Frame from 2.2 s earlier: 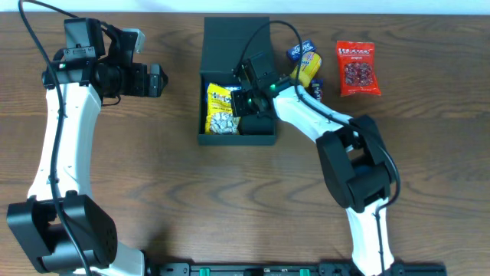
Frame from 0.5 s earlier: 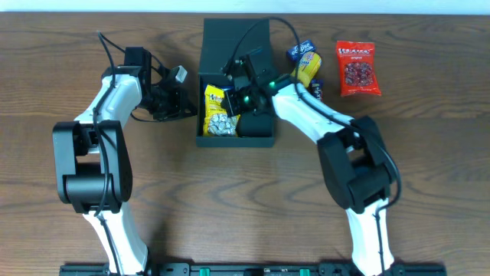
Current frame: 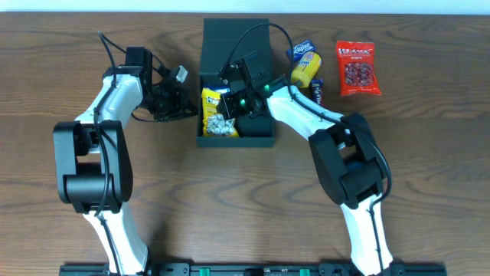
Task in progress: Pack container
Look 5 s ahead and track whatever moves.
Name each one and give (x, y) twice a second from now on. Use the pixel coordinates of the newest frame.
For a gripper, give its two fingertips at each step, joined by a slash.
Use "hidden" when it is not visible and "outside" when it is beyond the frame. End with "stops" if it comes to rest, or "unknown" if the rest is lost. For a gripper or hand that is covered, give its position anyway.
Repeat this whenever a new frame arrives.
red candy bag: (358, 68) (358, 68) (358, 68) (358, 68) (356, 67) (351, 62) (346, 51) (344, 16) (265, 66) (245, 85) (228, 101)
right gripper: (218, 110)/(217, 107) (255, 76)/(254, 71) (305, 49)/(305, 43) (372, 62)/(373, 57) (361, 69)/(364, 64) (358, 64)/(359, 59) (354, 51)/(355, 47) (354, 10)/(354, 5) (281, 63)/(280, 59) (256, 81)/(255, 77) (234, 96)/(233, 92)

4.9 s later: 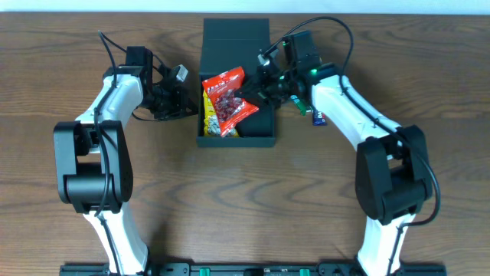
red candy bag: (229, 100) (223, 104) (223, 105) stops
right gripper: (236, 95)/(235, 91) (228, 98)/(226, 95) (233, 105)/(222, 99) (239, 112)/(218, 103) (244, 92)/(243, 86) (235, 105)/(234, 100) (228, 106)/(227, 102) (242, 100)/(241, 95) (243, 96)/(242, 91) (240, 93)/(239, 88) (237, 90)/(236, 85)

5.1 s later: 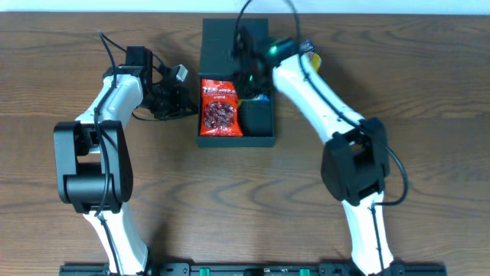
yellow Mentos bottle: (305, 69) (305, 69) (305, 69) (305, 70) (304, 71) (310, 64) (317, 56) (306, 73) (257, 106) (250, 119) (250, 118)
right gripper: (237, 90)/(235, 84) (277, 62)/(287, 69) (299, 50)/(318, 64) (294, 60)/(318, 74) (293, 65)/(316, 77) (299, 59)/(321, 67) (306, 51)/(329, 56) (294, 69)/(319, 71) (245, 103)/(268, 100) (238, 113)/(263, 111) (239, 99)/(271, 98)

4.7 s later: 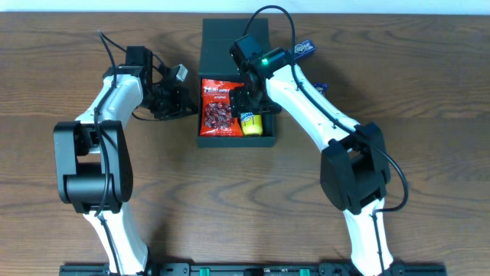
blue Eclipse mint tin: (301, 51) hidden (301, 51) (301, 51) (301, 51) (301, 51) (303, 54) (309, 65) (311, 69) stops
right gripper: (234, 114)/(269, 110) (243, 89)/(272, 90) (298, 33)/(323, 55) (279, 36)/(309, 69) (293, 25)/(311, 46) (293, 32)/(310, 52) (295, 38)/(309, 57) (304, 46)/(314, 60) (308, 14)/(336, 48) (302, 25)/(342, 56) (300, 46)/(338, 62)

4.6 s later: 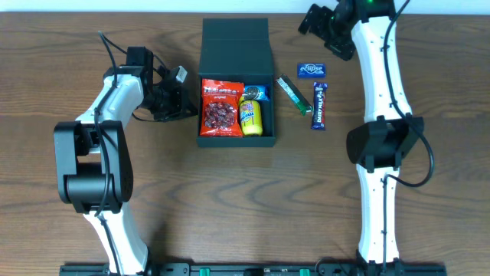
blue Eclipse mint tin: (311, 70) (311, 70) (311, 70) (311, 70) (312, 70) (309, 71) hidden (271, 86) (263, 112) (260, 113) (256, 113)
right gripper: (301, 30)/(342, 59) (299, 49)/(337, 63) (298, 69)/(332, 67) (296, 72)/(332, 71) (300, 72)/(326, 71) (296, 73)/(324, 72) (299, 34)/(329, 34) (261, 82)/(281, 95) (255, 106)/(274, 119) (252, 108)/(271, 121) (250, 110)/(269, 123)

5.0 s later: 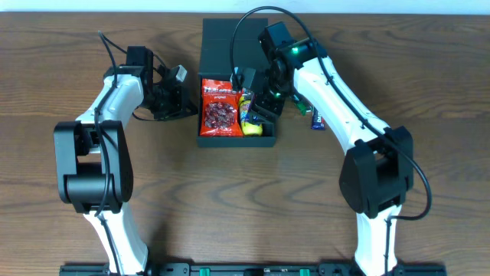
blue Eclipse mint tin: (256, 113) (261, 113) (265, 113) stops
right gripper: (250, 110)/(269, 123) (252, 110)/(271, 121) (253, 110)/(273, 119) (254, 103)/(271, 112) (254, 97)/(269, 106) (254, 97)/(268, 106) (255, 96)/(268, 104) (256, 94)/(268, 101) (257, 96)/(268, 103) (257, 99)/(269, 107) (258, 103)/(269, 111)

